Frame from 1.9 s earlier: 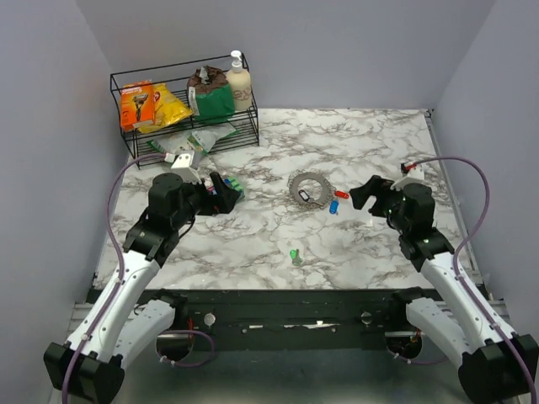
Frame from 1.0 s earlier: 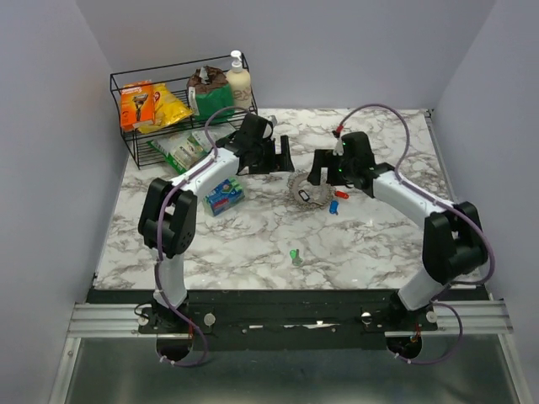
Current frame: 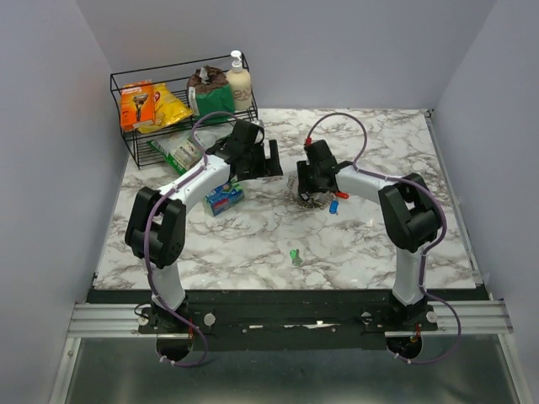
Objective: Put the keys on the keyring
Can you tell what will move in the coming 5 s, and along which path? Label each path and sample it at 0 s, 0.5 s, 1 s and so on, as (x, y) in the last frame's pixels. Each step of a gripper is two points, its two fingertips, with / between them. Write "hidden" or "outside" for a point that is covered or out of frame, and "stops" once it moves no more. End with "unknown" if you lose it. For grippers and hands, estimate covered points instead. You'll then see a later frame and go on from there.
large metal keyring with wire loops: (310, 189) (308, 195) (307, 215) stops
key with blue tag: (334, 206) (334, 210) (339, 219) (340, 220) (338, 217) (338, 216) hidden hidden hidden (337, 215) hidden
robot's left gripper: (257, 176)/(281, 173) (254, 173)/(278, 169) (251, 176)/(275, 173) (252, 186)/(276, 184) (259, 187)/(281, 185) (265, 190)/(286, 187) (274, 204)/(295, 203) (279, 209)/(300, 210) stops
robot's right gripper: (298, 191)/(311, 190) (294, 207)/(307, 206) (294, 225)/(308, 224) (307, 210)/(327, 210) (328, 231)/(346, 239) (323, 231)/(340, 237) (321, 227)/(336, 232) (321, 228)/(333, 232) (323, 231)/(329, 233) (325, 231)/(328, 232) (326, 228)/(326, 228)

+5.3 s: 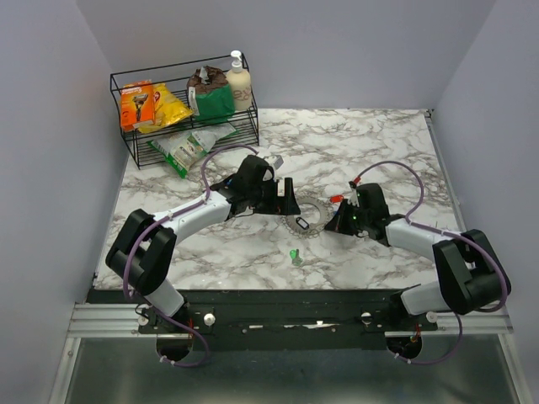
large metal keyring with wire loops: (307, 215) (305, 213) (304, 211) (302, 213) (310, 218) (314, 218) (310, 217) (310, 219) (313, 221) stops
robot's left gripper: (278, 210)/(300, 211) (277, 209)/(298, 211) (277, 209)/(298, 211) (277, 198)/(298, 204) (279, 188)/(298, 199) (290, 183)/(301, 199) (301, 189)/(305, 200) (310, 194)/(312, 201) (315, 199)/(316, 204) stops
robot's right gripper: (326, 227)/(326, 227) (326, 224)/(326, 224) (325, 223)/(325, 223) (321, 218)/(321, 218) (319, 201)/(319, 201) (316, 195)/(316, 195) (316, 197)/(316, 197) (318, 200)/(318, 200) (318, 201)/(318, 201) (319, 201)/(319, 201) (319, 207)/(322, 190)

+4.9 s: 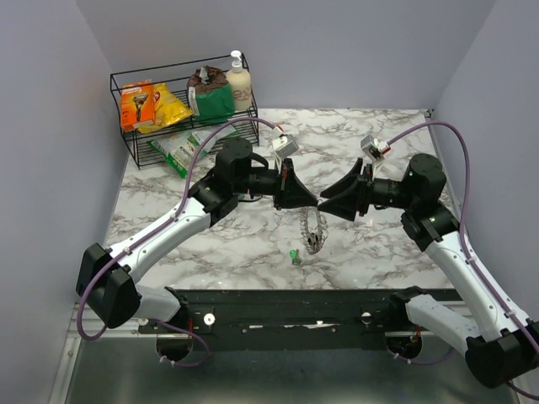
large metal keyring with wire loops: (313, 226) (314, 225) (302, 231) (294, 233) stops
robot's left gripper: (318, 201)/(318, 201) (314, 202)/(314, 202) (305, 210)/(305, 210) (296, 213)/(296, 213) (297, 213)/(297, 213) (297, 214)/(297, 214) (297, 215)/(297, 215) (299, 214)/(299, 214) (299, 213)/(299, 213) (286, 197)/(289, 219) (284, 199)/(288, 221)
robot's right gripper: (319, 206)/(321, 194) (320, 205)/(326, 185) (322, 207)/(326, 186) (324, 219)/(322, 194) (314, 216)/(311, 197) (303, 214)/(302, 198) (301, 214)/(300, 203) (300, 213)/(300, 207) (299, 213)/(299, 213) stops

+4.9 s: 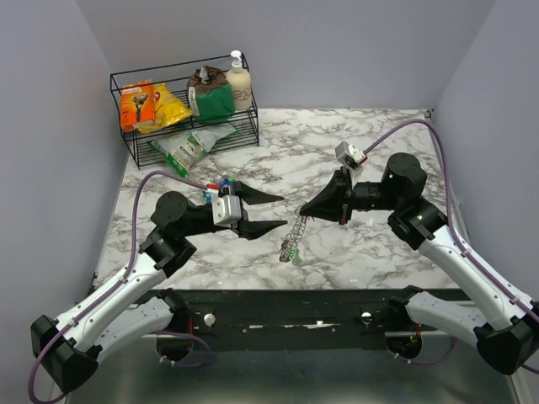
large metal keyring with wire loops: (295, 233) (305, 247) (312, 263) (312, 253) (308, 237) (310, 235) (314, 243) (314, 243) (310, 235) (305, 231) (295, 229)
robot's left gripper: (284, 199)/(288, 220) (286, 203)/(287, 225) (290, 215)/(289, 232) (293, 210)/(292, 226) (305, 214)/(303, 227) (308, 215)/(306, 227) (313, 220)/(311, 228) (315, 225)/(315, 226) (315, 223)/(315, 223) (309, 220)/(309, 220) (299, 214)/(299, 214)
robot's right gripper: (300, 211)/(300, 211) (313, 236)/(313, 236) (322, 250)/(322, 250) (319, 234)/(319, 234) (318, 220)/(318, 220) (318, 220)/(318, 220) (317, 221)/(317, 221) (317, 221)/(317, 221) (317, 224)/(317, 222) (322, 237)/(321, 208) (313, 220)/(313, 198)

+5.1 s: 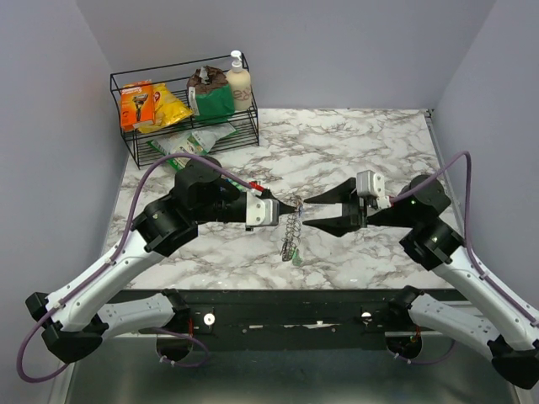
large metal keyring with wire loops: (292, 228) (288, 226) (289, 226) (291, 228) (292, 231) (298, 233) (305, 243) (307, 249) stops
key with blue tag: (302, 209) hidden (296, 208) hidden hidden hidden (318, 221) hidden hidden hidden (317, 231)
robot's left gripper: (297, 211)/(297, 211) (293, 209)/(293, 209) (293, 210)/(293, 210) (293, 210)/(293, 210) (291, 204)/(291, 214) (290, 194)/(293, 218) (300, 209)/(299, 229) (305, 217)/(303, 234) (309, 223)/(306, 235) (310, 228)/(309, 232) (310, 229)/(310, 229)
robot's right gripper: (303, 220)/(304, 201) (291, 209)/(291, 202) (294, 211)/(295, 201) (292, 209)/(292, 209) (294, 213)/(294, 213) (302, 221)/(302, 221) (311, 227)/(311, 227) stops

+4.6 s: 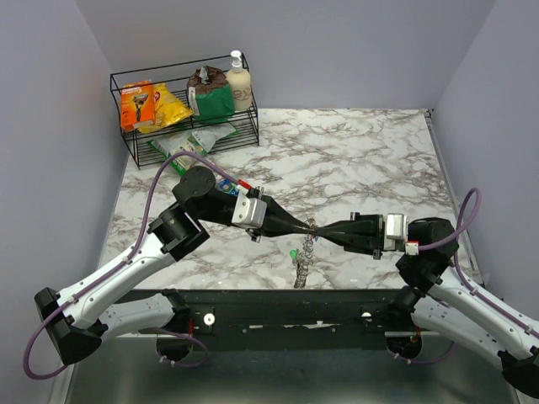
large metal keyring with wire loops: (306, 252) (305, 249) (303, 245) (298, 236) (287, 229) (276, 228) stops
key with blue tag: (317, 234) (317, 230) (323, 231) (315, 222) (300, 206) hidden (295, 218) (297, 218) (292, 210) (291, 210) hidden
robot's left gripper: (310, 229)/(309, 230) (310, 229)/(310, 229) (309, 225)/(309, 225) (298, 217)/(298, 217) (283, 213)/(283, 213) (277, 213)/(277, 213) stops
robot's right gripper: (311, 230)/(311, 230) (310, 229)/(310, 229) (310, 239)/(313, 211) (314, 239)/(323, 199) (310, 235)/(320, 196) (306, 234)/(316, 196) (301, 233)/(310, 196) (295, 219)/(303, 189) (292, 227)/(294, 215) (287, 234)/(287, 227) (284, 230)/(283, 225)

